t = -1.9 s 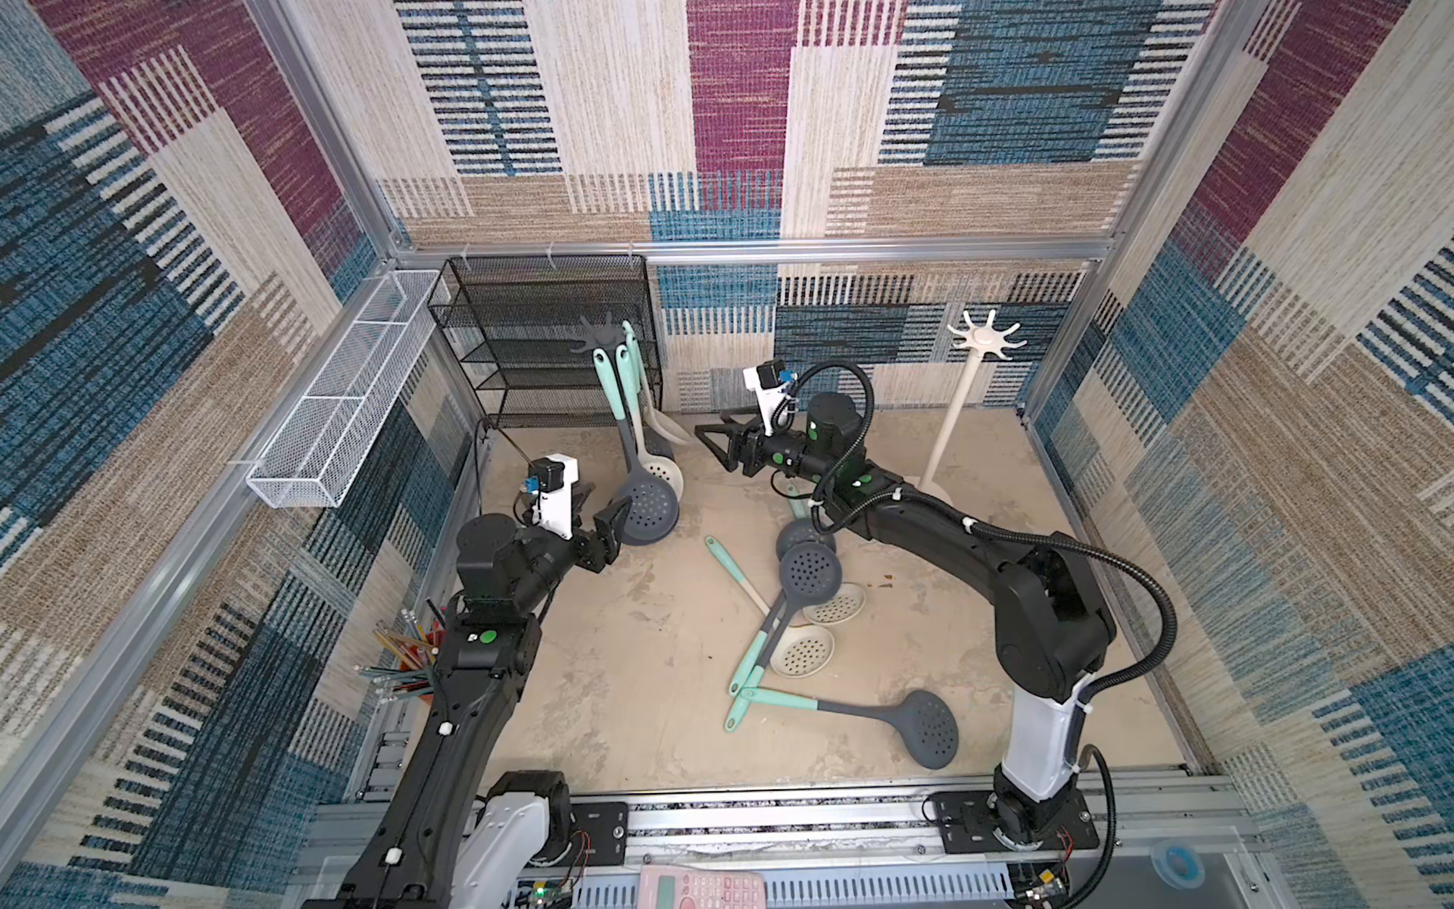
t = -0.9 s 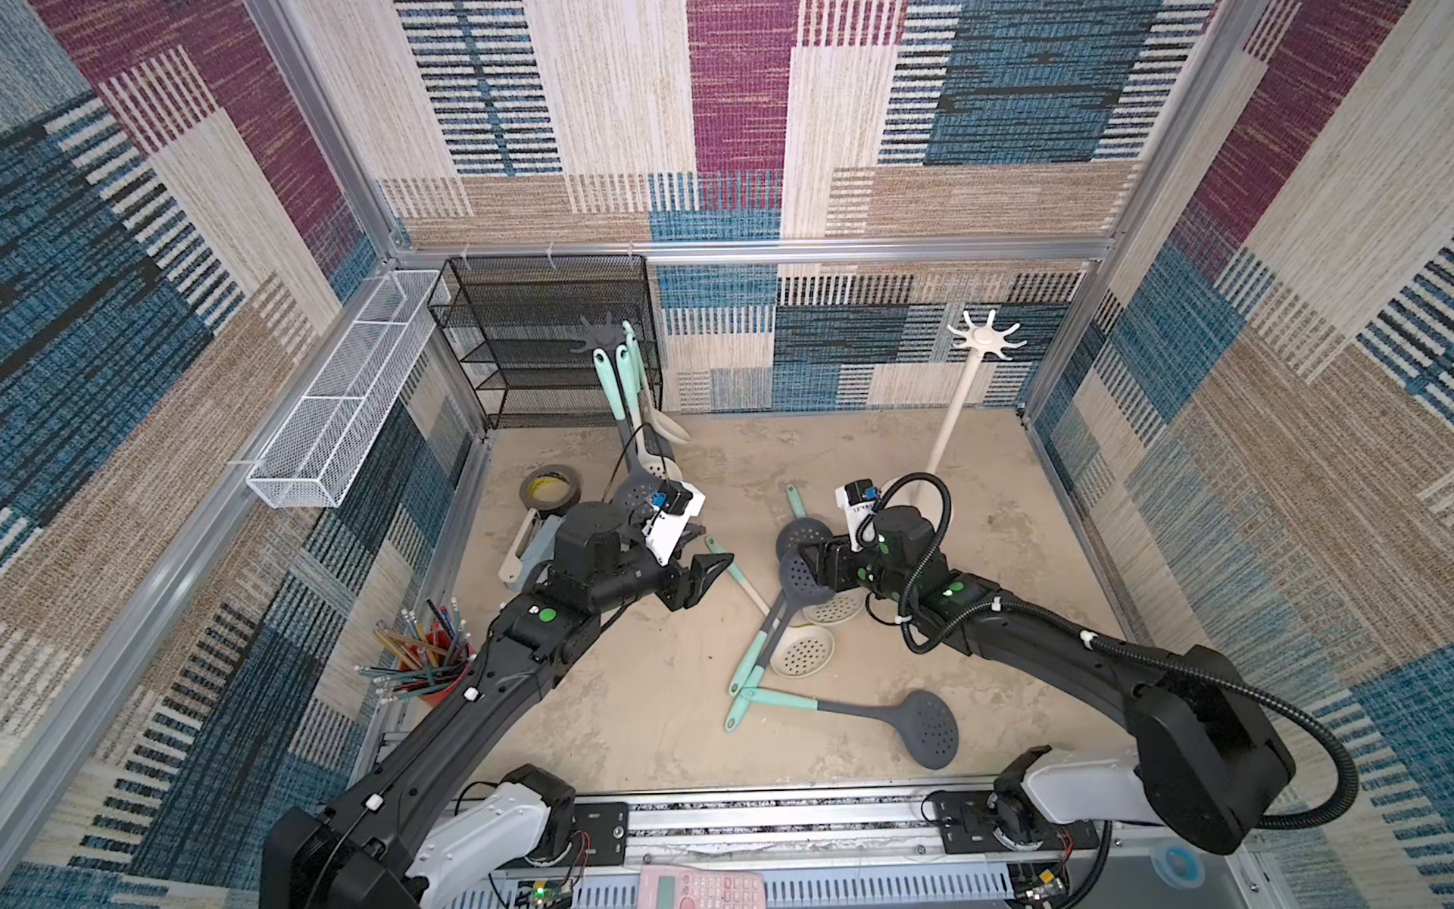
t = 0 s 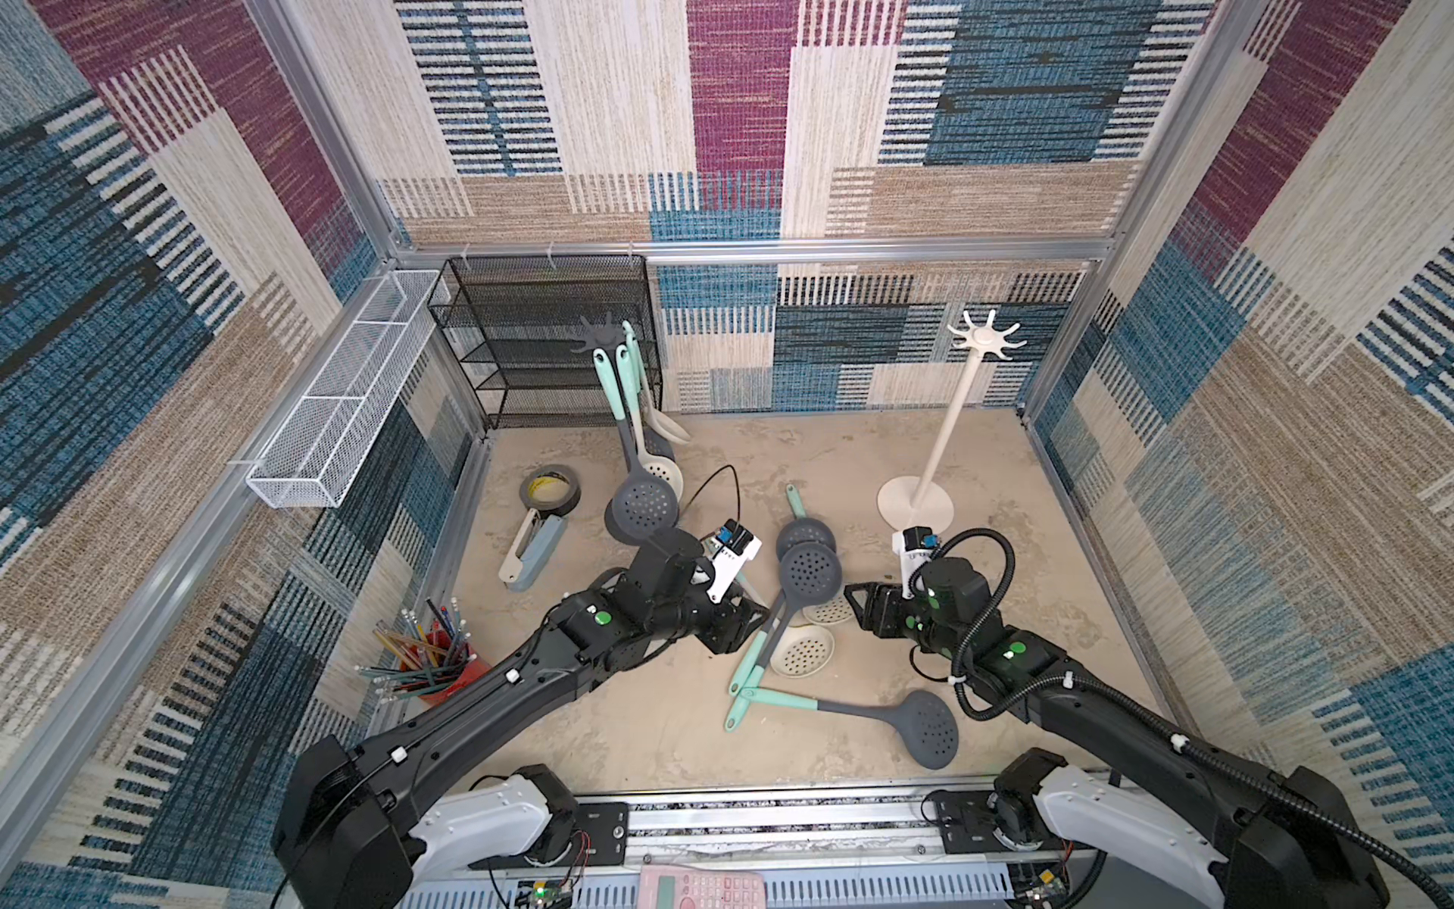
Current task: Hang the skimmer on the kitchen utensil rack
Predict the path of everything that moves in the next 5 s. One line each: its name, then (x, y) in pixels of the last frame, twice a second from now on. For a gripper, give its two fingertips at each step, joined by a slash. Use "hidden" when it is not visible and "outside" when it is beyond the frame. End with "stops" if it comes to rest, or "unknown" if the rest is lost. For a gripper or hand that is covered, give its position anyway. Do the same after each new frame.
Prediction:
dark grey skimmer with mint handle: (863, 716) (863, 716) (863, 716) (863, 716) (863, 716) (864, 716) (864, 712) (853, 689) (838, 653) (825, 609) (810, 591)
robot's left gripper: (741, 593)/(769, 616) (779, 659)/(795, 689) (741, 652)/(765, 676) (698, 643)/(728, 646) (661, 643)/(692, 635) (658, 646)/(691, 635) (658, 642)/(690, 632) (650, 643)/(683, 634) (656, 640)/(688, 634) (699, 621)/(726, 626) (757, 595)/(774, 619)
robot's right gripper: (846, 591)/(876, 592) (848, 587)/(880, 585) (813, 619)/(843, 603) (795, 652)/(815, 622) (777, 703)/(789, 671) (778, 709)/(787, 681) (781, 700)/(786, 685) (774, 679)/(777, 672) (769, 644)/(772, 636) (773, 558)/(777, 551) (761, 538)/(764, 531)

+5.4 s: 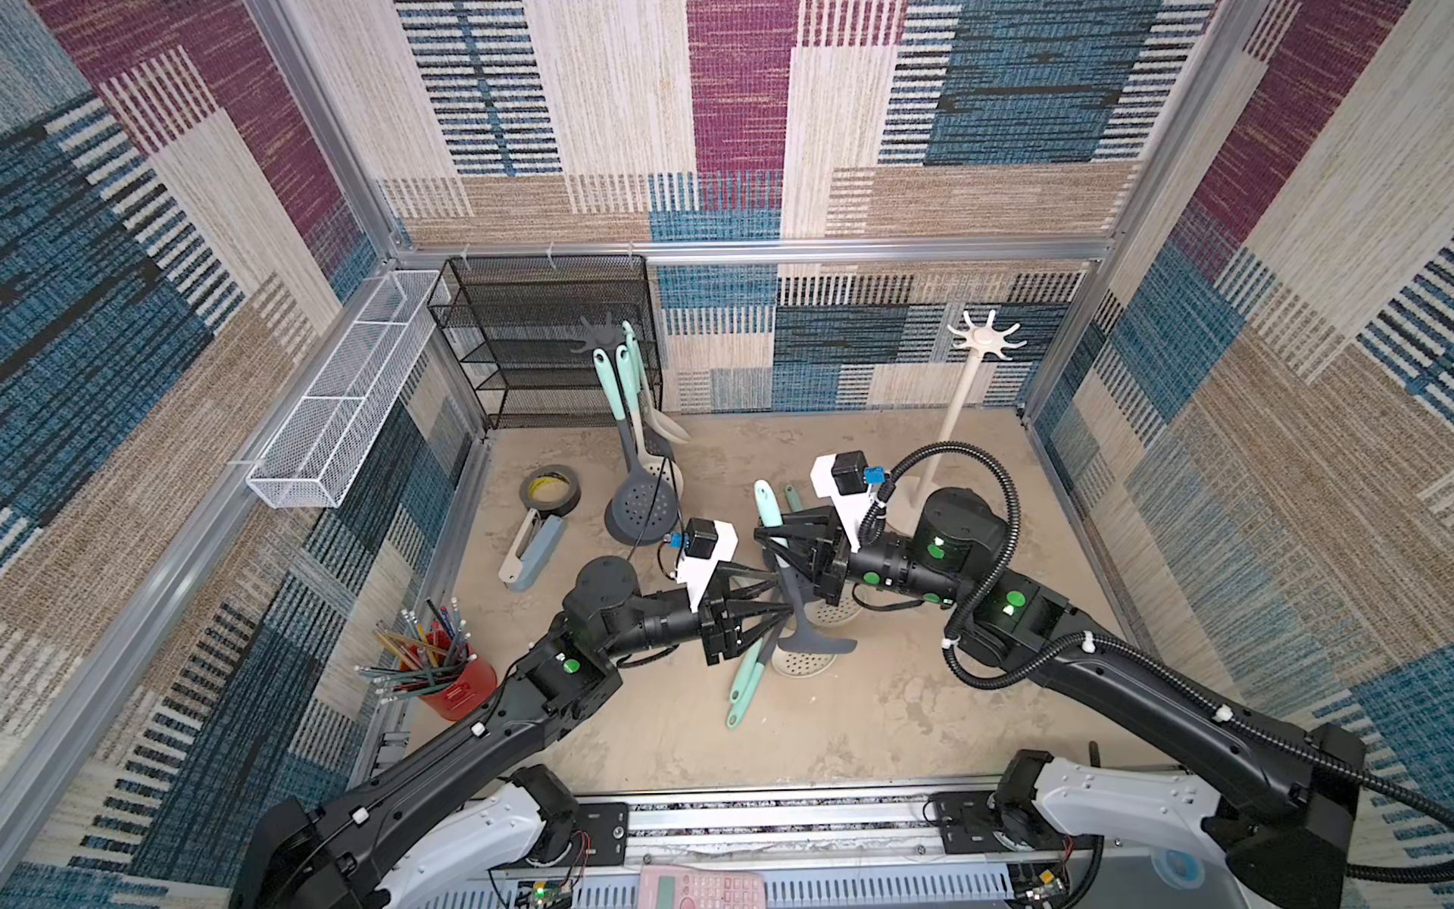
dark grey skimmer with mint handle: (797, 582) (791, 573) (764, 555) (725, 541) (702, 539) (698, 535) (699, 531) (700, 530) (701, 544) (702, 558) (698, 563)
robot's left gripper: (779, 578)/(791, 607) (791, 570)/(792, 574) (771, 548)/(774, 552) (726, 532)/(730, 533) (702, 530)/(706, 531) (692, 527)/(696, 527) (685, 525)/(691, 525) (669, 552)/(691, 558) (696, 577)/(714, 587) (698, 553)/(715, 570) (713, 544)/(722, 556)
robot's right gripper: (756, 531)/(759, 525) (754, 522)/(757, 515) (787, 509)/(808, 488) (765, 540)/(787, 521) (718, 564)/(740, 544) (692, 564)/(711, 547) (685, 553)/(689, 549) (702, 540)/(705, 536) (705, 554)/(707, 548) (703, 577)/(704, 571) (698, 581)/(699, 574)

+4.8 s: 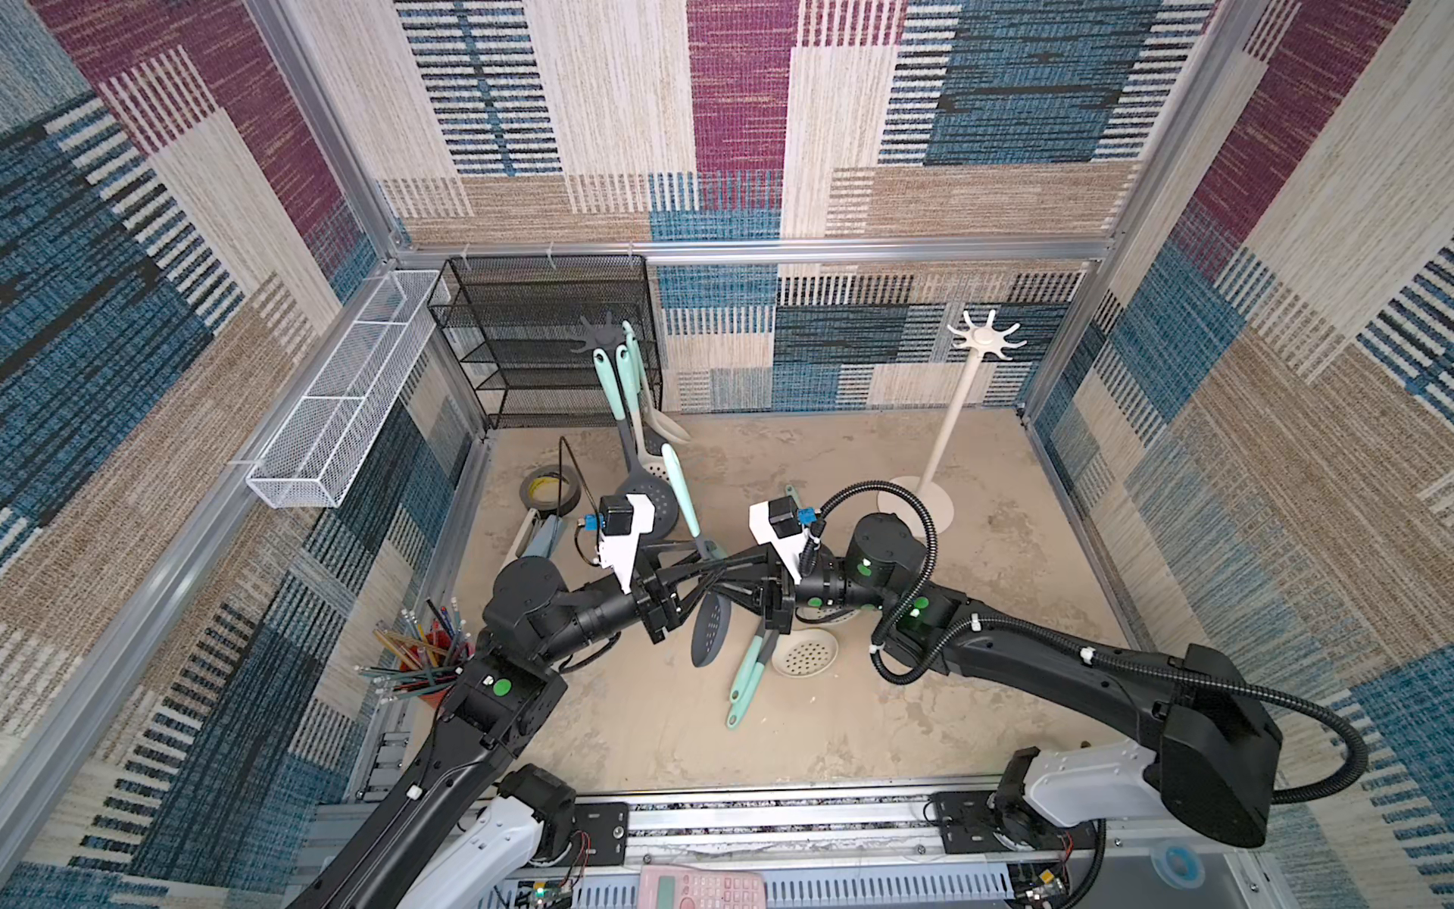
dark grey skimmer with mint handle: (702, 566) (681, 549) (652, 525) (587, 488) (555, 467) (550, 468) (557, 462) (568, 450) stops
robot's left gripper: (708, 544)/(723, 563) (710, 545)/(711, 546) (660, 513)/(665, 514) (585, 495)/(591, 495) (553, 478)/(559, 477) (541, 476)/(547, 474) (551, 467)/(556, 465) (556, 451)/(561, 450) stops
robot's right gripper: (700, 580)/(701, 574) (695, 574)/(696, 568) (707, 550)/(723, 518) (729, 542)/(753, 513) (743, 538)/(769, 509) (744, 530)/(769, 501) (721, 523)/(744, 491) (728, 516)/(750, 480) stops

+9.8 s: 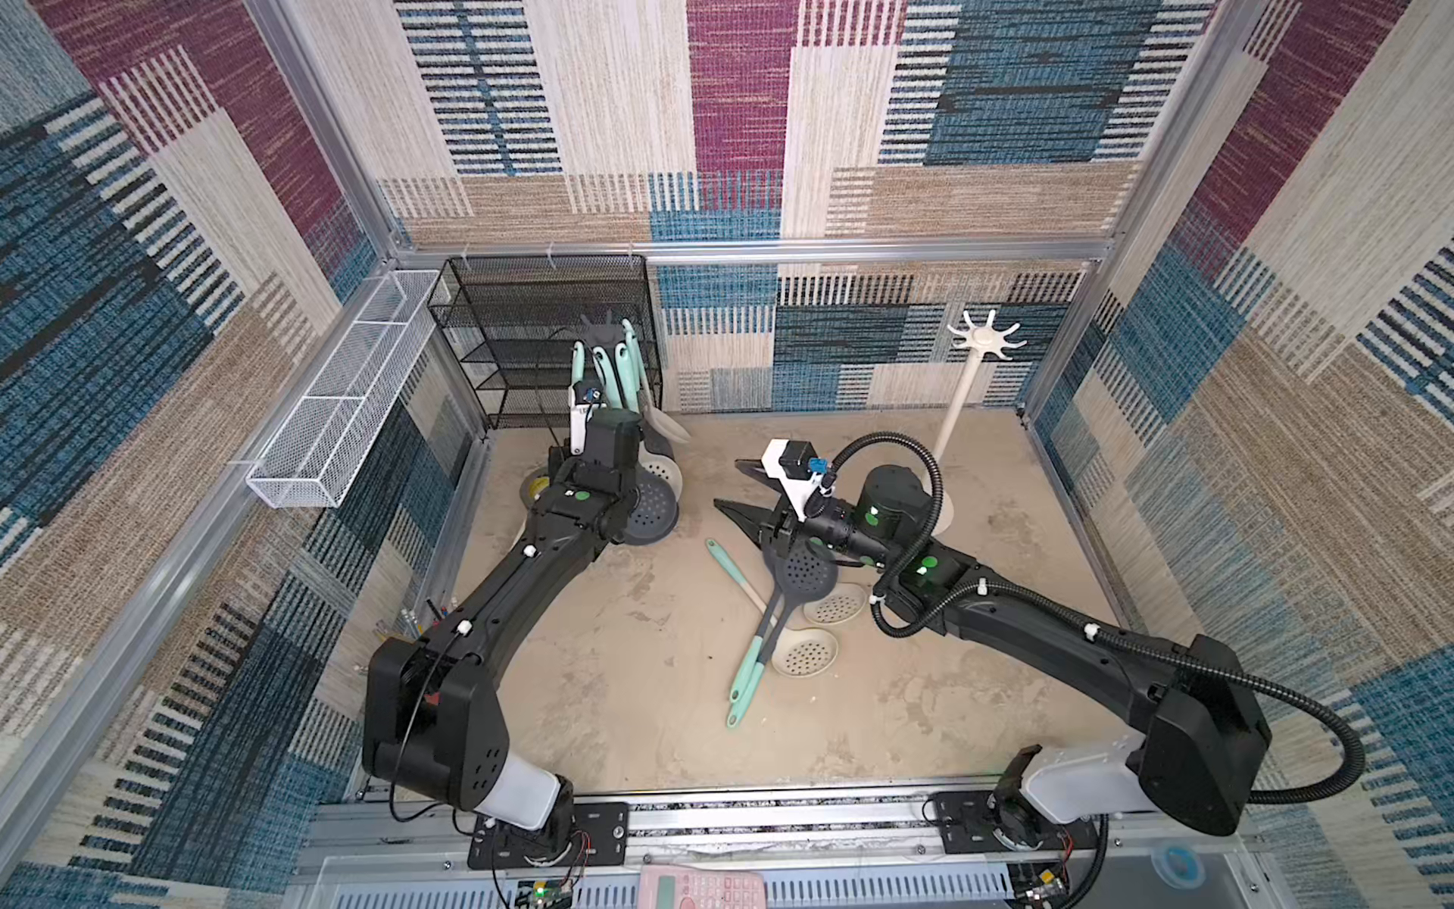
robot's left gripper: (569, 445)/(574, 445) (566, 450)/(571, 449) (550, 452)/(592, 452) (572, 494)/(622, 498) (618, 548)/(661, 557) (637, 576)/(676, 586) (639, 575)/(675, 583) (644, 579)/(676, 584) (652, 583)/(682, 587) stops
robot's right gripper: (716, 501)/(735, 465) (719, 492)/(742, 459) (736, 489)/(767, 462) (788, 498)/(828, 482) (818, 504)/(858, 500) (826, 516)/(864, 517) (788, 566)/(821, 562) (775, 598)/(799, 599) (780, 604)/(801, 615) stops

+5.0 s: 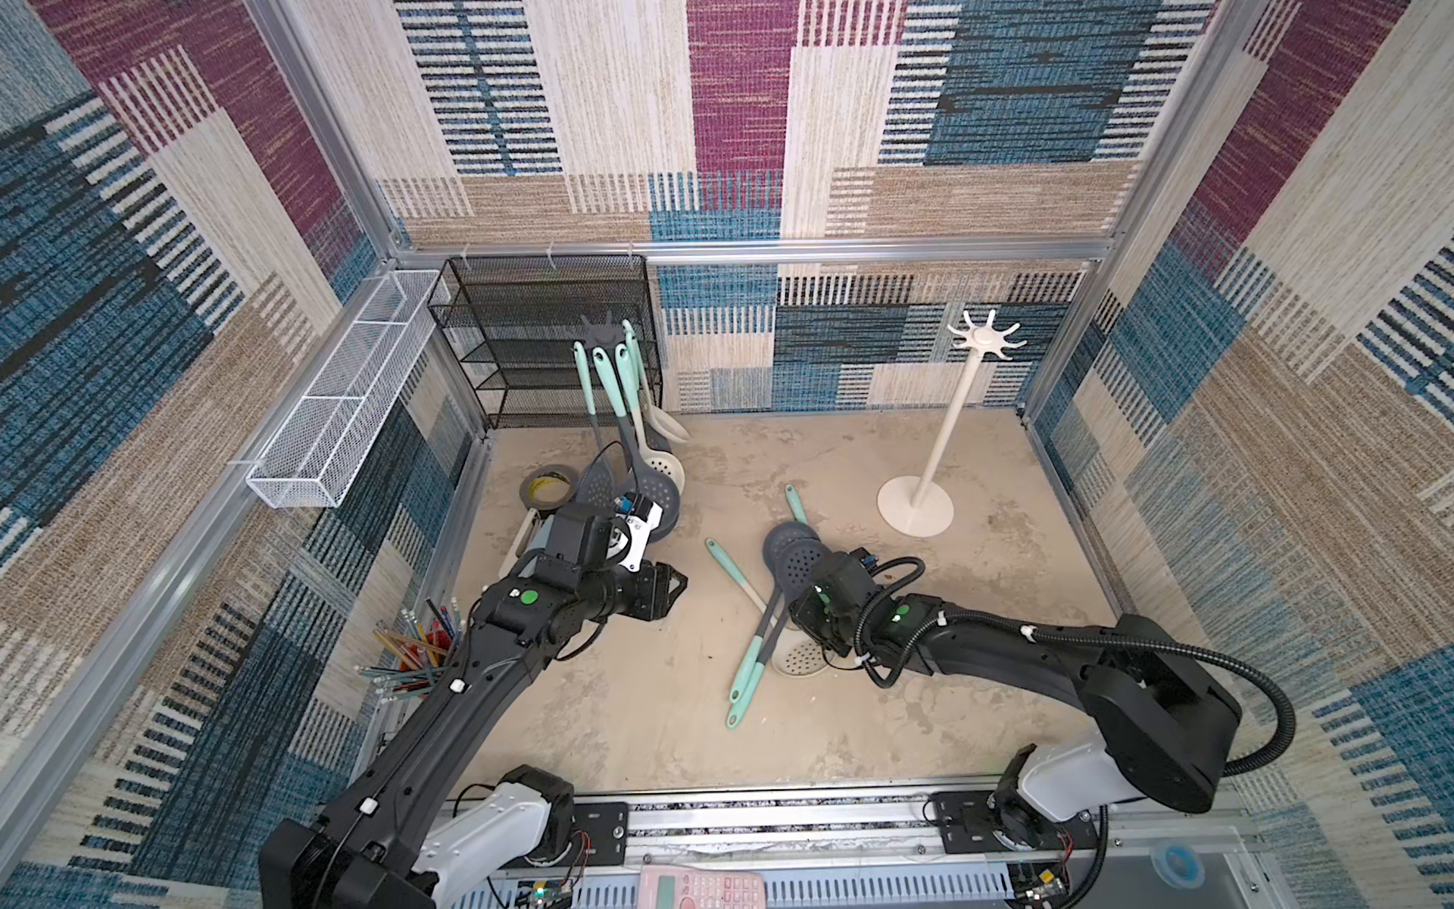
dark grey skimmer with mint handle: (782, 618) (782, 618) (777, 611) (792, 583) (830, 568) (877, 556) (903, 540) (913, 529) (910, 527) (902, 527) (892, 527)
robot's left gripper: (657, 578)/(686, 583) (659, 578)/(687, 584) (658, 577)/(687, 584) (658, 578)/(687, 584) (667, 583)/(695, 591) (694, 593)/(721, 598) (741, 579)/(761, 574) (768, 562)/(784, 551) (789, 558)/(801, 542) (807, 540)/(809, 537) (808, 526)/(811, 523)
robot's right gripper: (791, 607)/(803, 617) (779, 613)/(790, 623) (773, 608)/(778, 612) (794, 577)/(798, 581) (828, 550)/(831, 553) (881, 557)/(883, 560) (908, 536)/(908, 540) (911, 529)/(909, 533) (908, 525)/(907, 530) (902, 524)/(900, 529) (905, 525)/(900, 553)

